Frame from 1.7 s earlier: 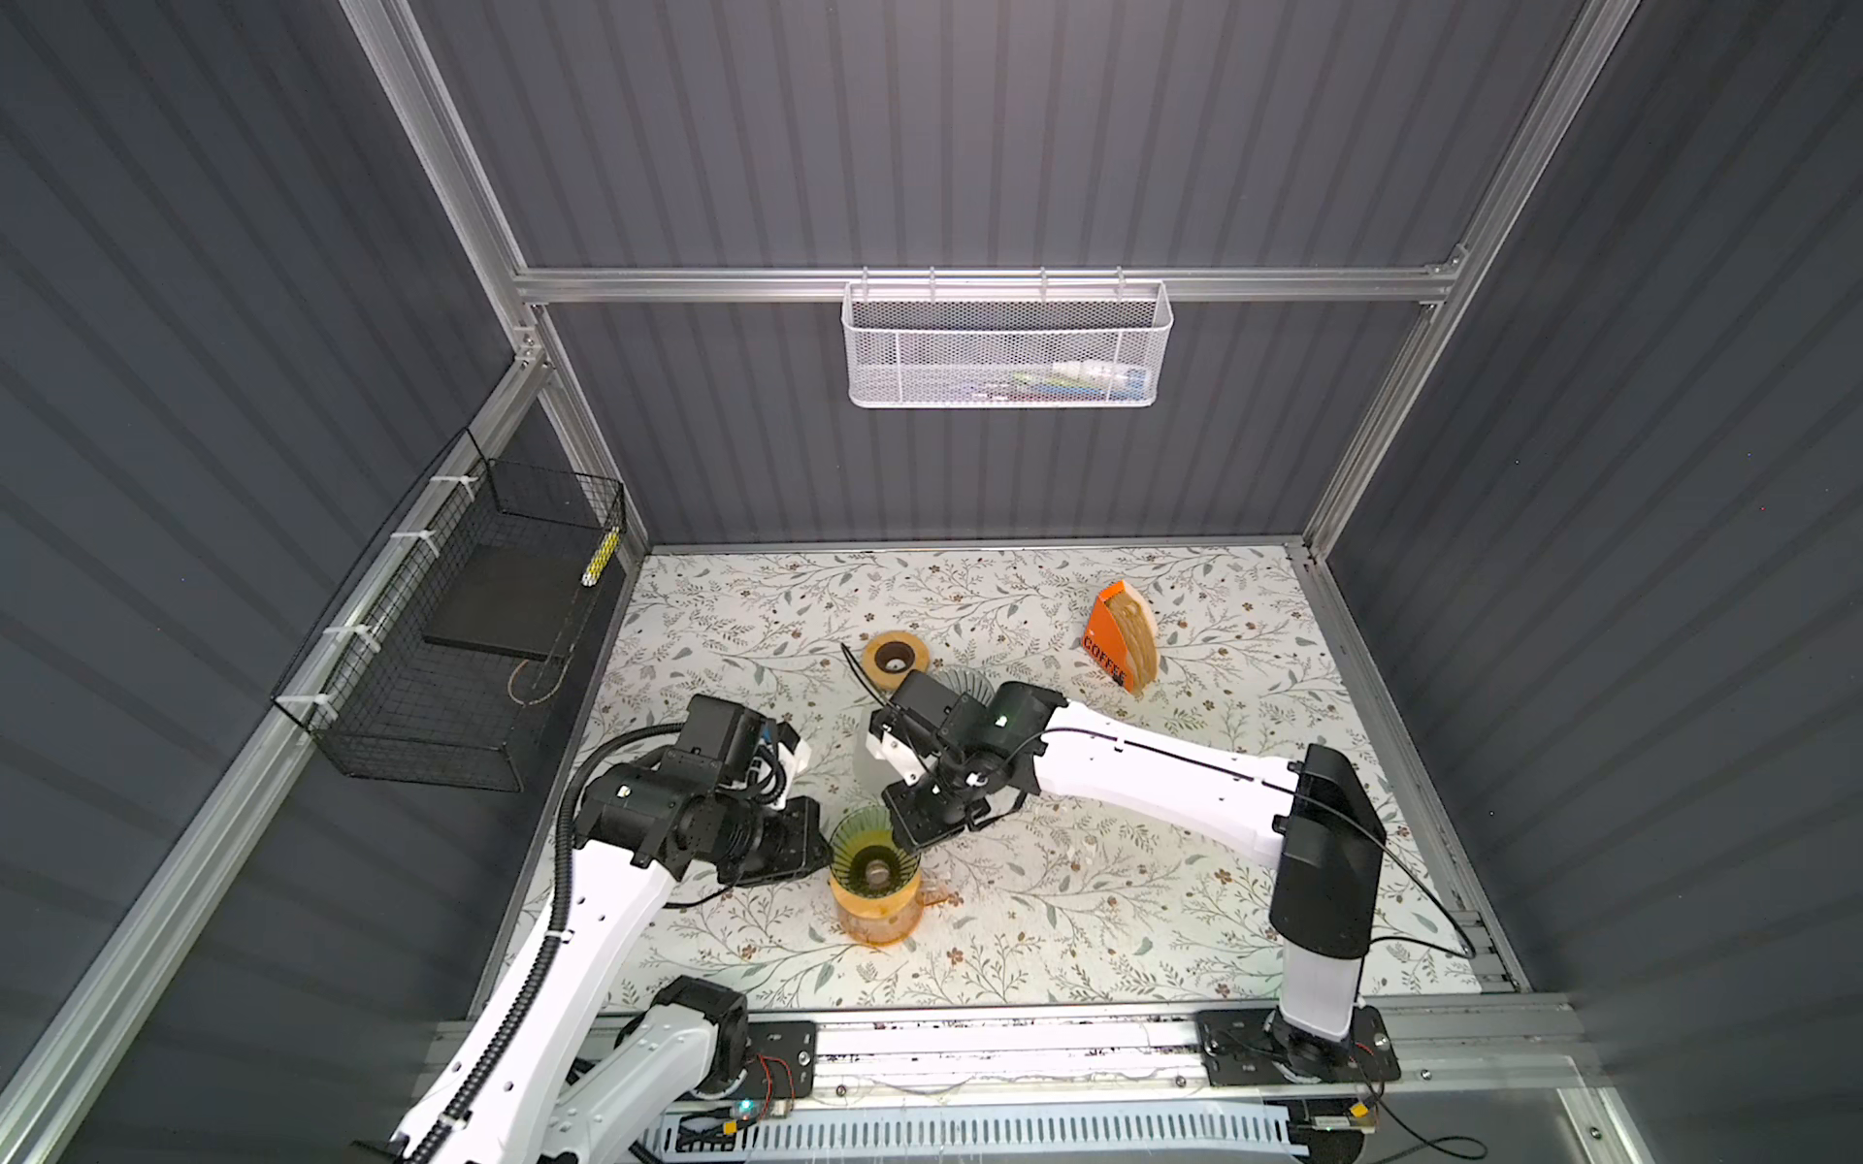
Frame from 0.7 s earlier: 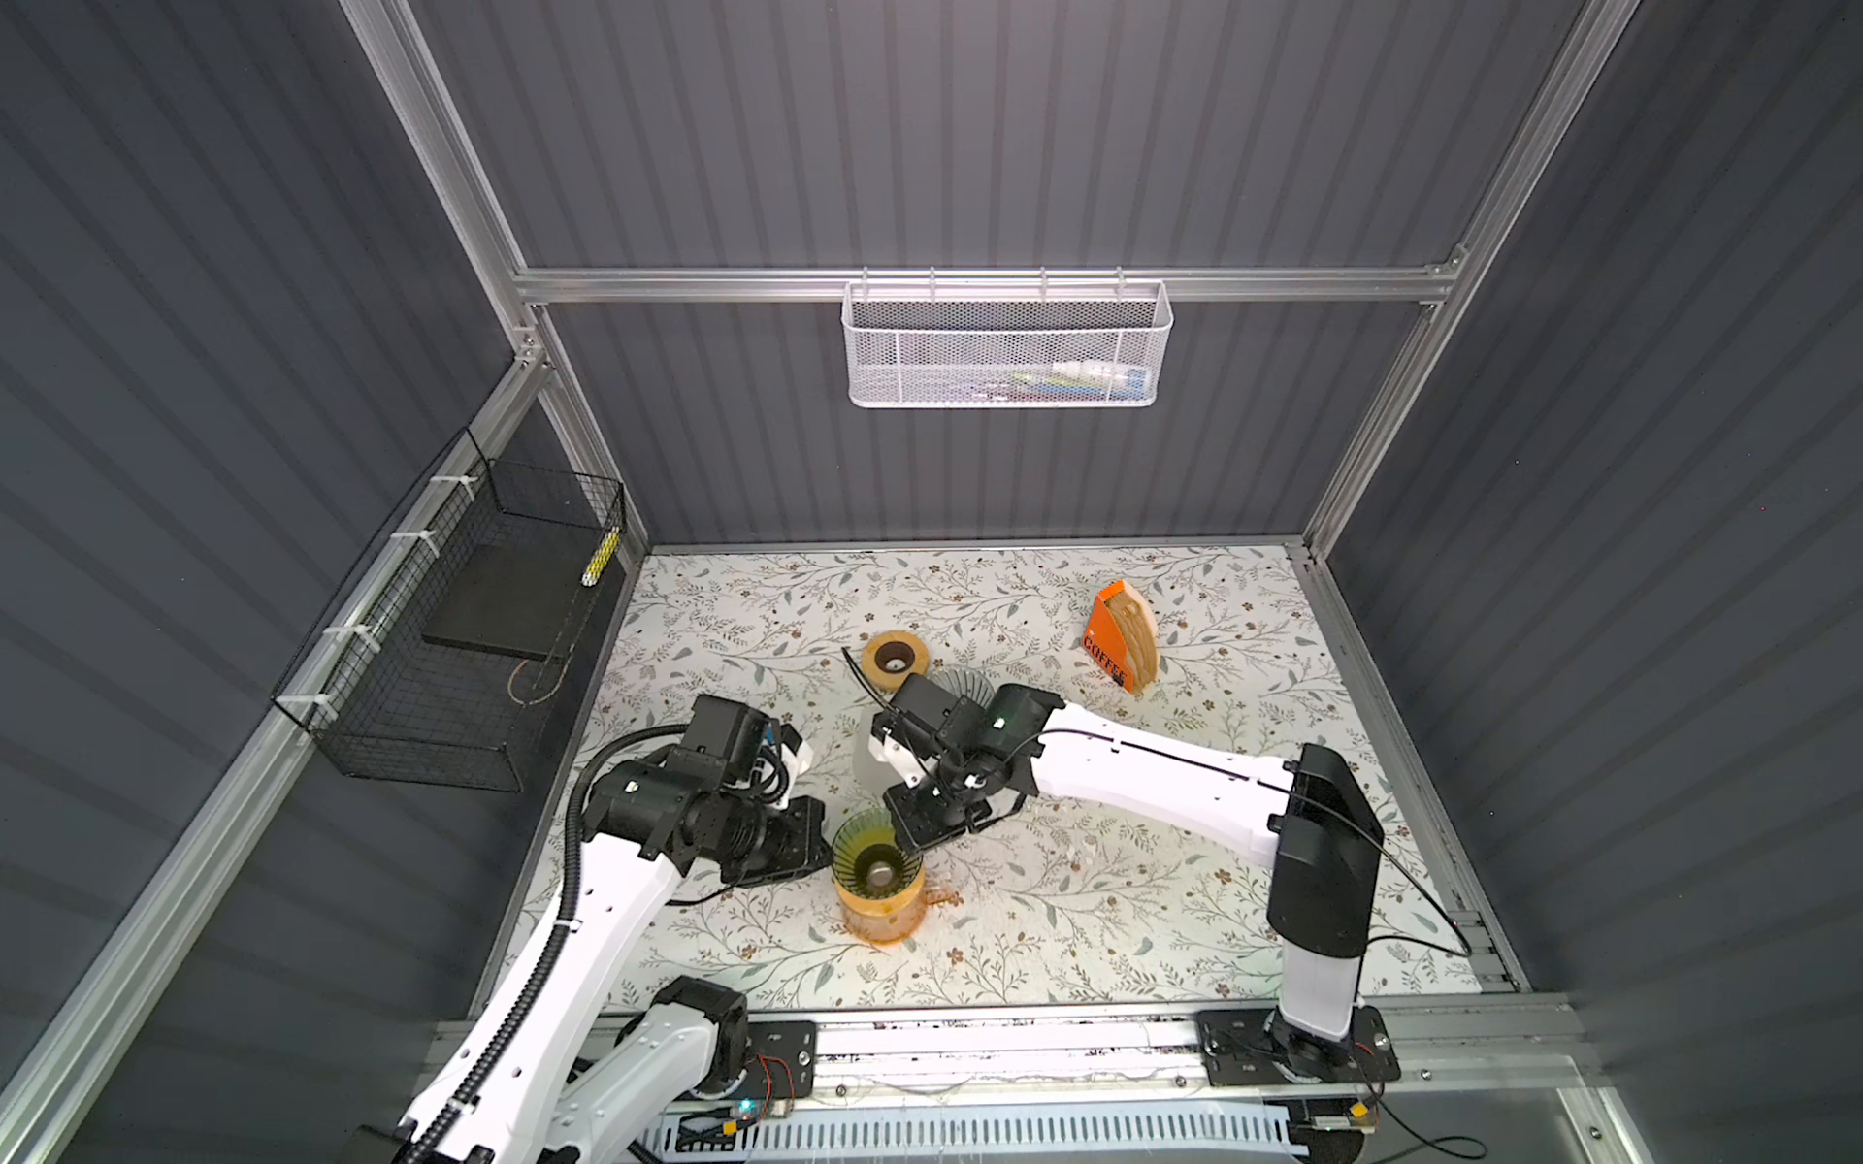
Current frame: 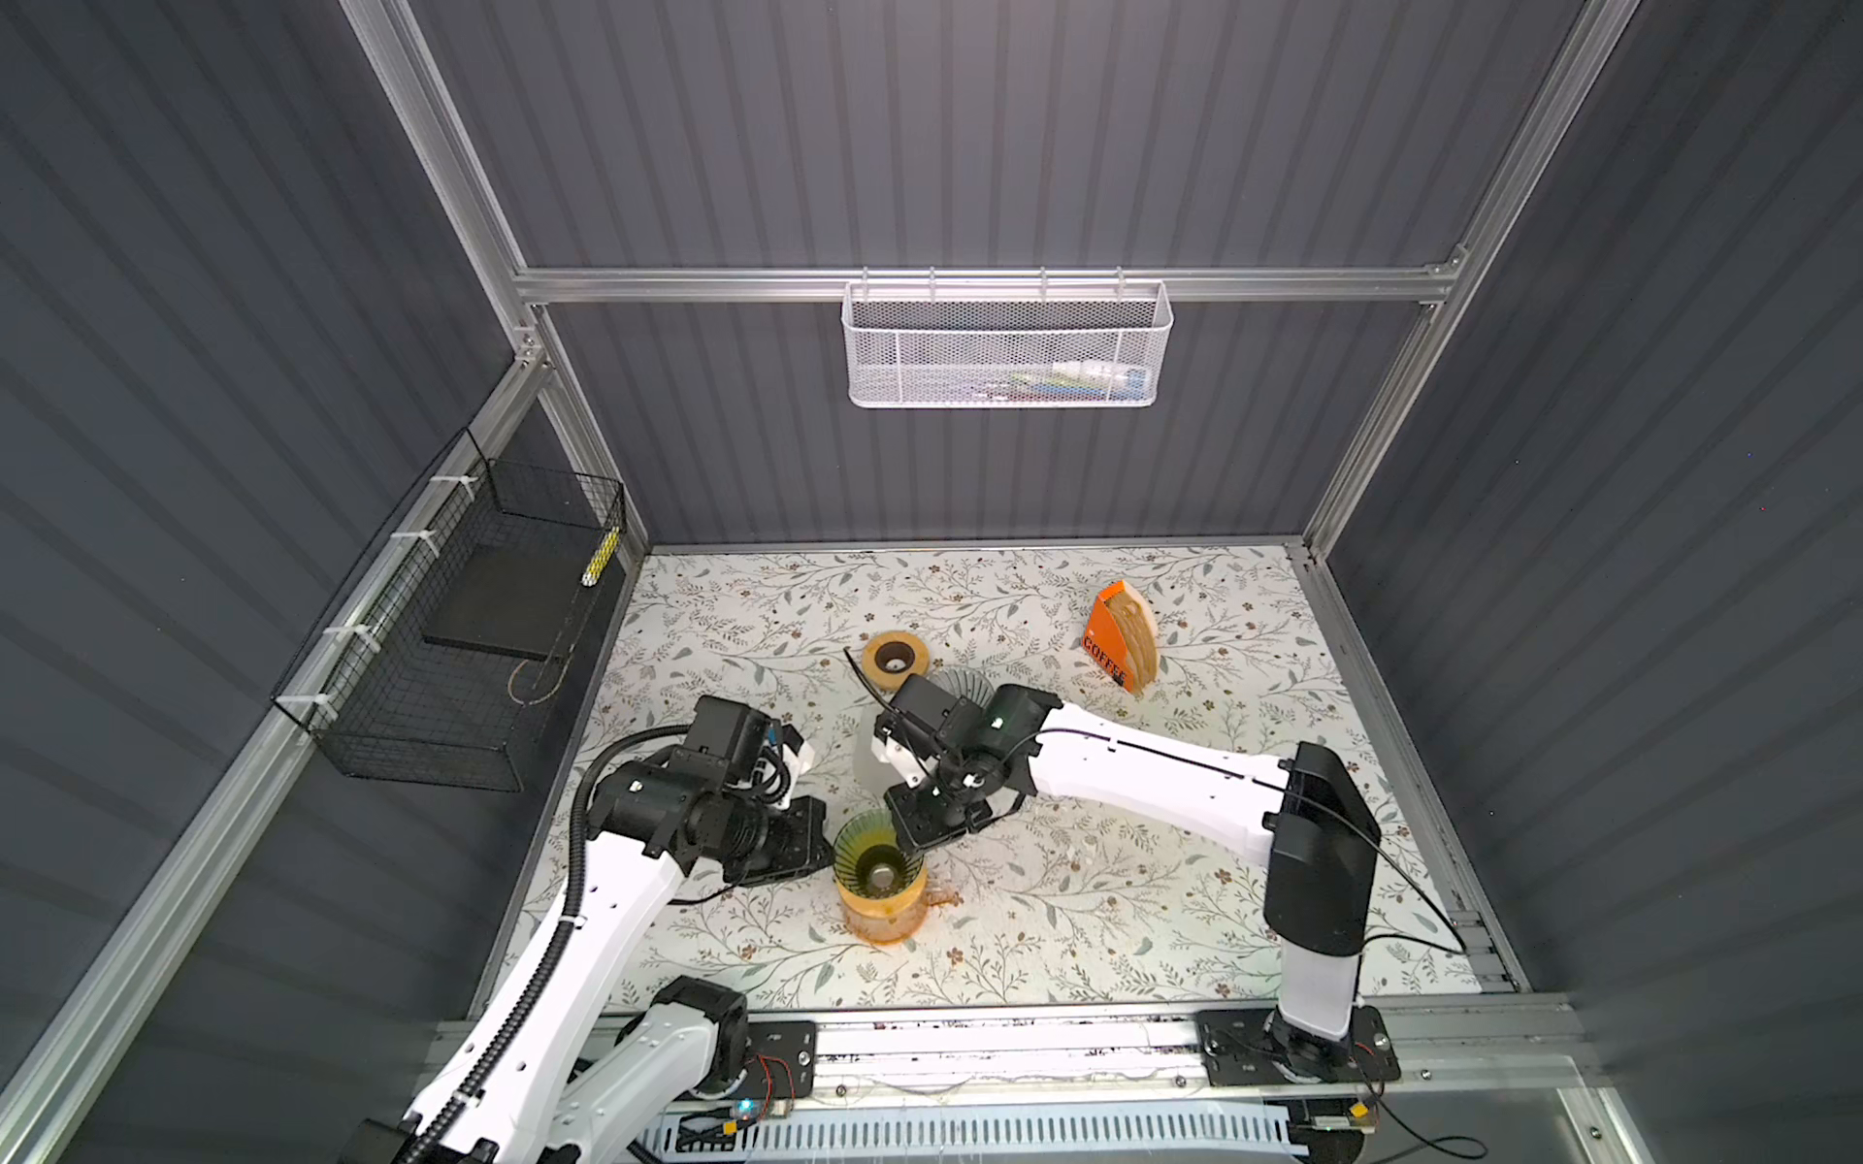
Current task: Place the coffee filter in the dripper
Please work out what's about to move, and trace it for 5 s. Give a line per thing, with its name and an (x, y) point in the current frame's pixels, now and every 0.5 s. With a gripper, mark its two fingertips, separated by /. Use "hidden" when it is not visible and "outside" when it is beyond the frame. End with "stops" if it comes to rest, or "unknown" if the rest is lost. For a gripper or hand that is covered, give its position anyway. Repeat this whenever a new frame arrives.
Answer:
robot's left gripper: (834, 861)/(835, 861) (835, 861)/(836, 861) (838, 857)/(839, 857) (838, 856)/(838, 856) (830, 853)/(830, 853) (830, 853)/(831, 853) (832, 851)/(833, 851) (832, 849)/(832, 849) (819, 849)/(830, 847) (815, 841)/(828, 838) (804, 811)/(817, 808)
robot's right gripper: (902, 847)/(904, 847) (902, 847)/(904, 847) (902, 848)/(904, 847) (902, 847)/(904, 847) (895, 844)/(897, 844) (895, 844)/(897, 843) (891, 843)/(901, 838) (889, 841)/(903, 834) (887, 835)/(907, 826) (888, 826)/(911, 815) (899, 798)/(923, 788)

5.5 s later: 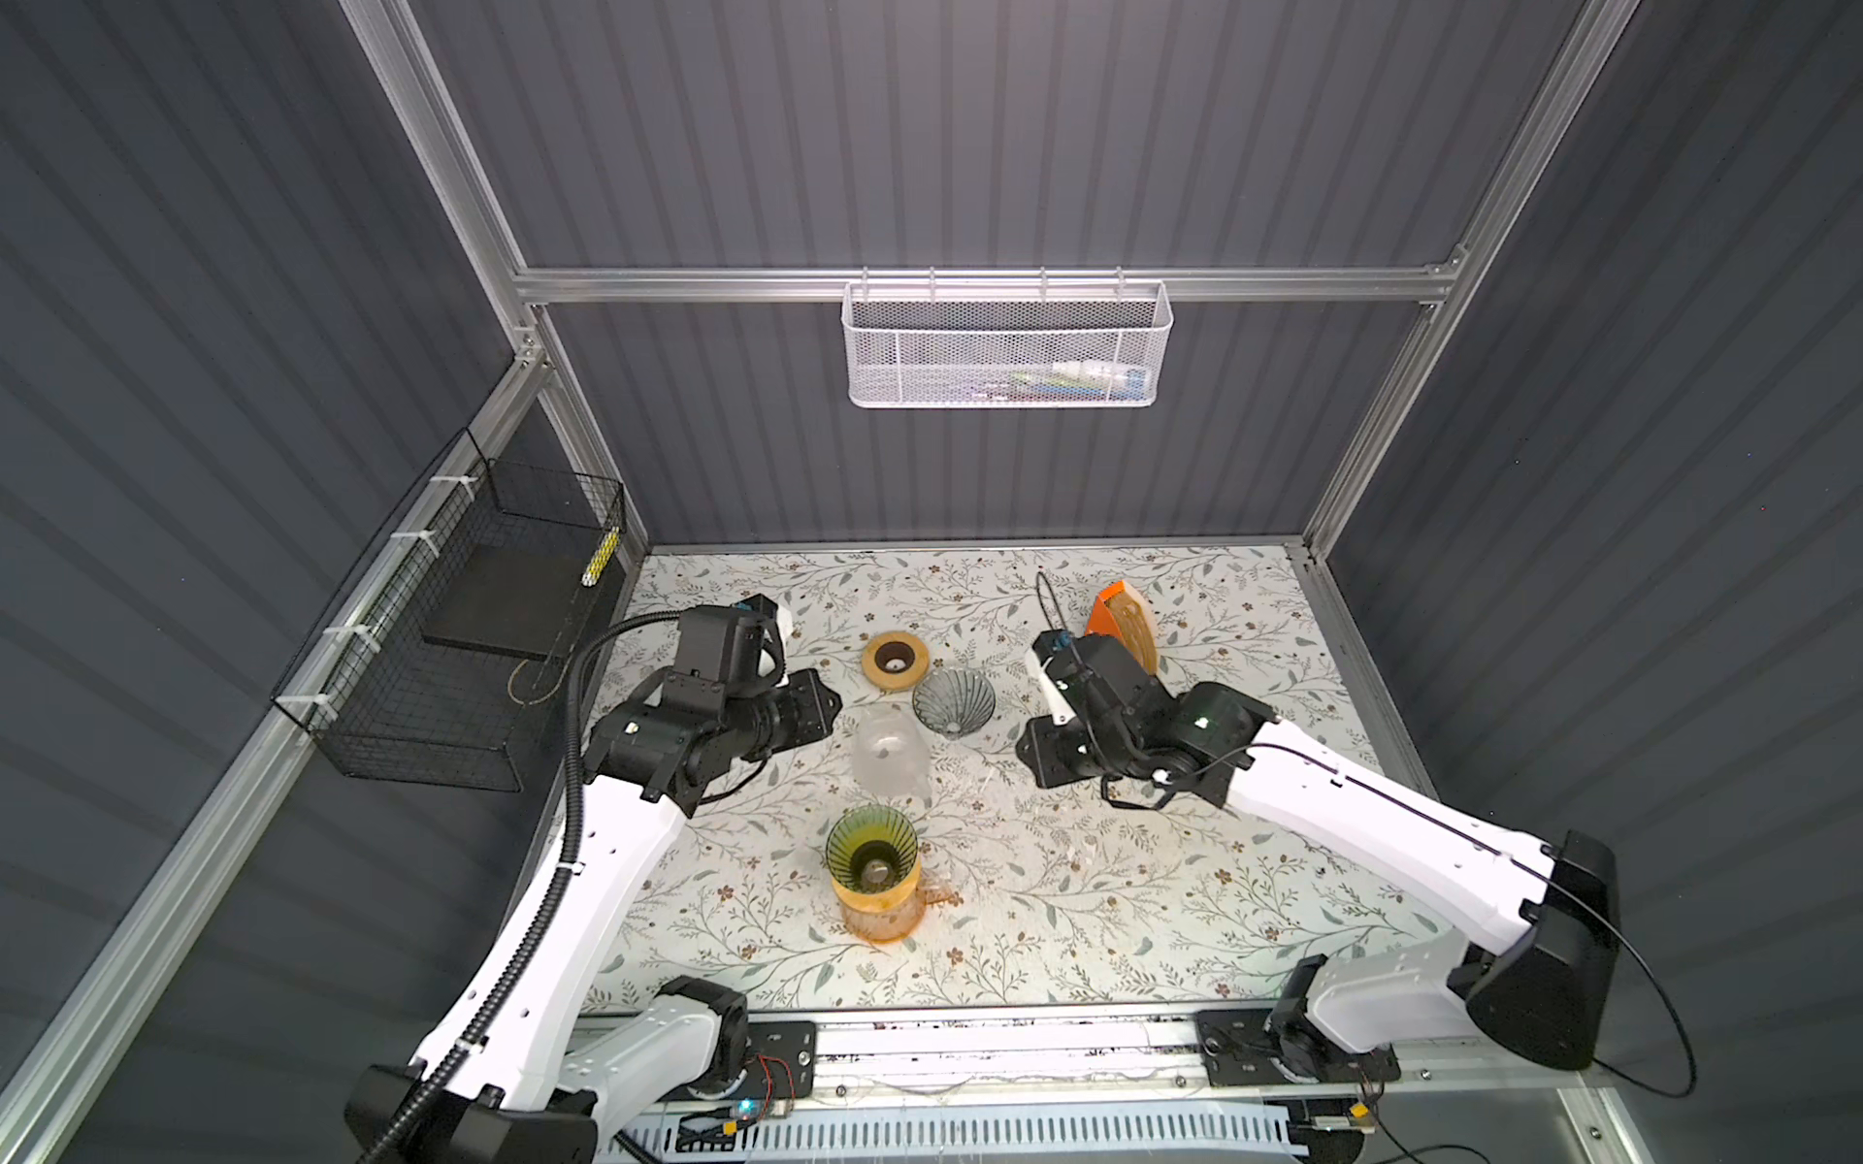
robot's left gripper: (827, 707)/(840, 703) (859, 664)/(871, 661) (877, 654)/(888, 651) stops
robot's right gripper: (1016, 752)/(1032, 748) (1127, 694)/(1139, 695) (1138, 667)/(1146, 668) (1124, 661)/(1135, 663) stops

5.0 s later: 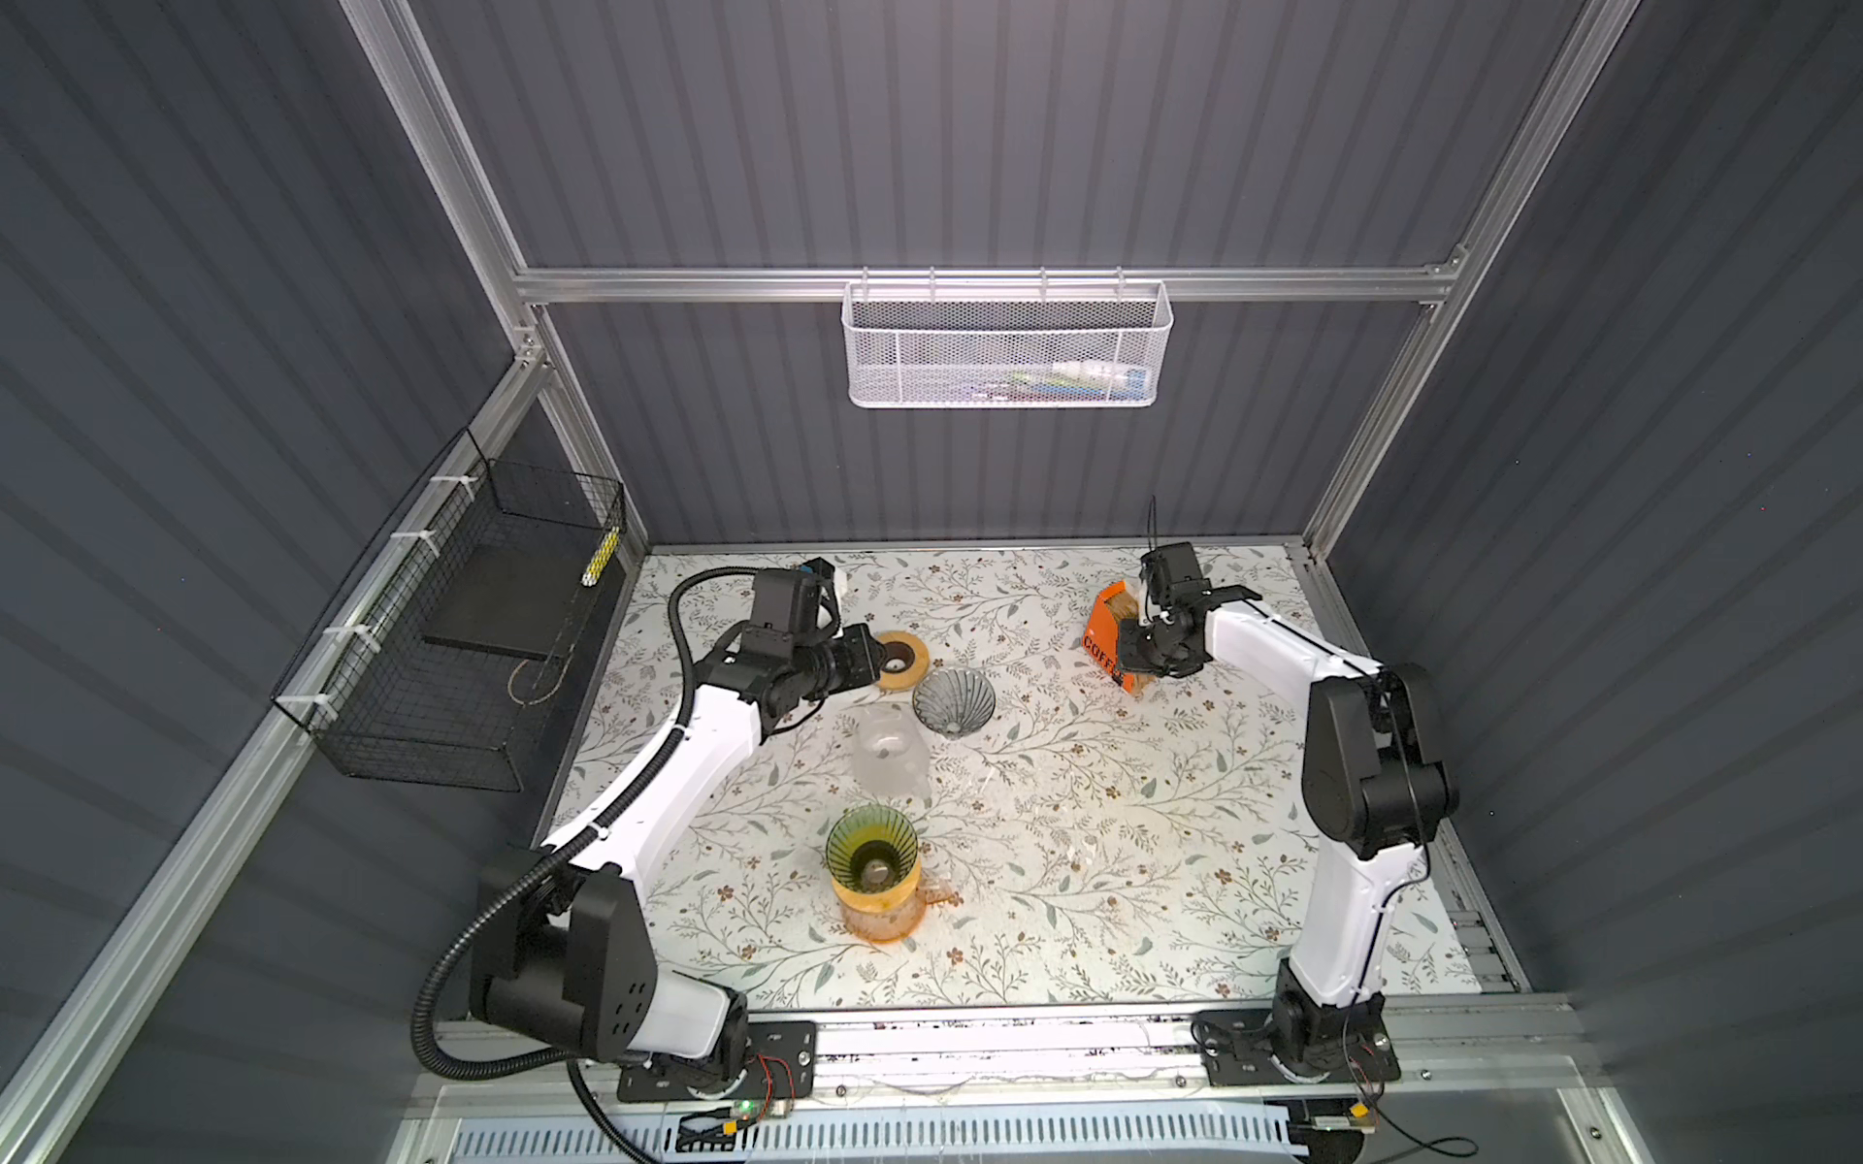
brown paper coffee filter: (1135, 643) (1137, 647) (1142, 661) (1139, 685) (1106, 702) (1030, 726) (950, 774) (911, 833) (906, 852) (895, 854) (891, 847)
robot's left gripper: (877, 655)/(887, 652) (876, 658)/(886, 655) (871, 659)/(881, 656) (853, 669)/(864, 666) (829, 705)/(843, 701) (794, 753)/(811, 749) (762, 777)/(783, 772) (751, 765)/(774, 759) (752, 767)/(776, 761) (758, 766)/(781, 760) (775, 768)/(798, 764)
robot's right gripper: (1131, 661)/(1131, 661) (1139, 669)/(1140, 669) (1143, 680)/(1143, 680) (1150, 694)/(1150, 694) (1113, 718)/(1114, 718) (1039, 708)/(1040, 708) (945, 779)/(946, 779) (922, 832)/(923, 832) (905, 846)/(906, 846) (890, 848)/(890, 847) (874, 844)/(885, 832)

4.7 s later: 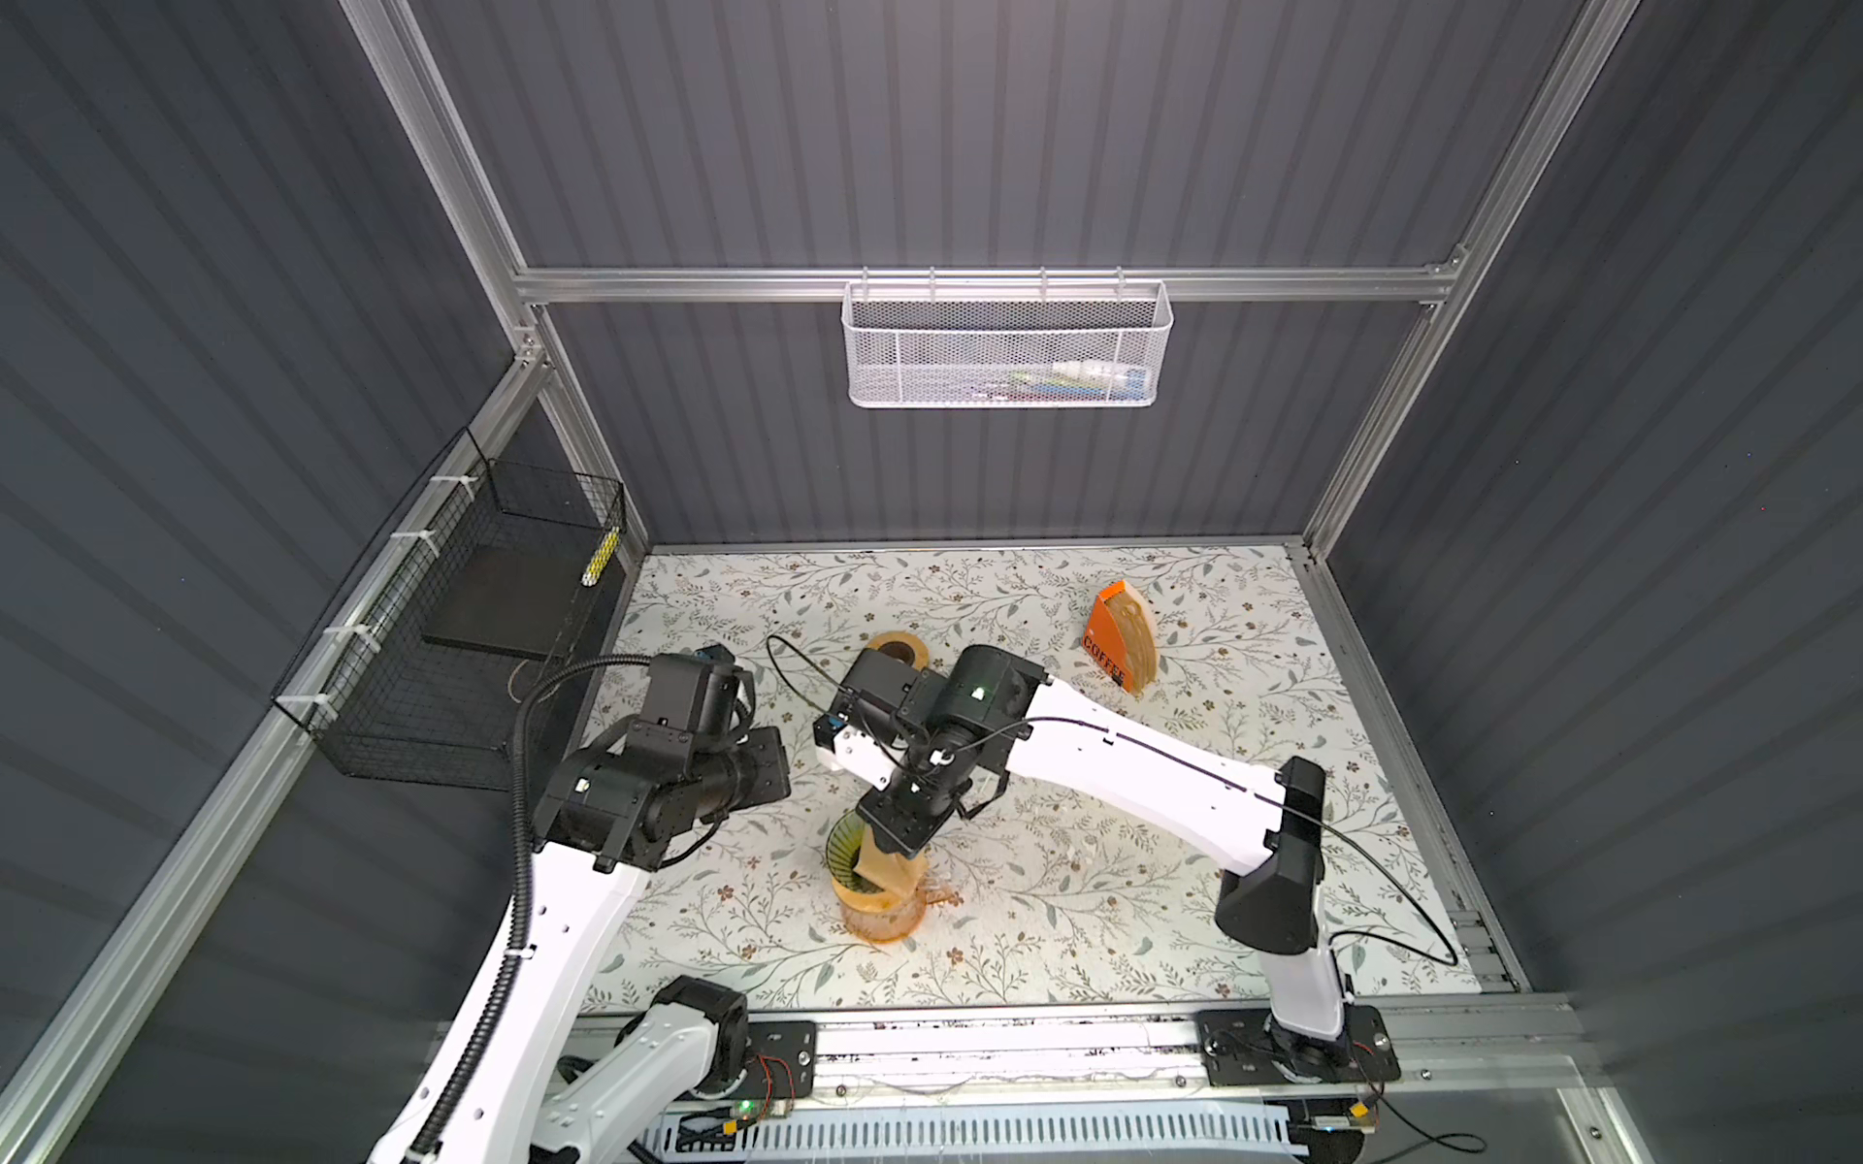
robot's left gripper: (761, 766)/(785, 761) (792, 763)/(813, 760) (828, 775)/(846, 772) (873, 820)/(895, 821) (865, 828)/(887, 831) (847, 833)/(865, 835) (838, 840)/(858, 842) (848, 826)/(873, 829) (838, 842)/(860, 844) (826, 856)/(847, 859) (825, 863)/(846, 866)
robot's right gripper: (881, 851)/(889, 843) (882, 828)/(892, 818) (964, 784)/(977, 778) (943, 784)/(959, 777) (931, 789)/(946, 780) (913, 808)/(930, 797) (900, 816)/(916, 805) (908, 817)/(925, 806) (908, 821)/(925, 809) (900, 823)/(909, 816) (901, 828)/(908, 823)

